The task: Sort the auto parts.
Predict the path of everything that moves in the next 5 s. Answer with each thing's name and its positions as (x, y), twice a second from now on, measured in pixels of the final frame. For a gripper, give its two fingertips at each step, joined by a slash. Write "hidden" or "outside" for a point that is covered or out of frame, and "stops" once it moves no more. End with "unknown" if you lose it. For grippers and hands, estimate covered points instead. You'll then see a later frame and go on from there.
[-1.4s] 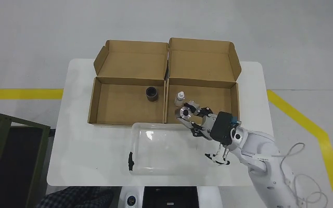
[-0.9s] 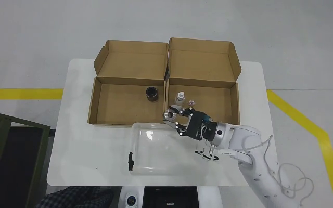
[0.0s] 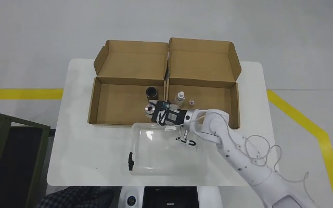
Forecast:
robot's right gripper: (146, 113)/(150, 103) (145, 112)/(149, 103) (145, 112)/(148, 103) (145, 113)/(148, 104) (146, 115)/(150, 102) (142, 109)/(147, 94) (155, 100)/(165, 82) (185, 108)/(208, 81) (216, 113)/(247, 88) (235, 118)/(268, 96) (234, 120)/(265, 98)

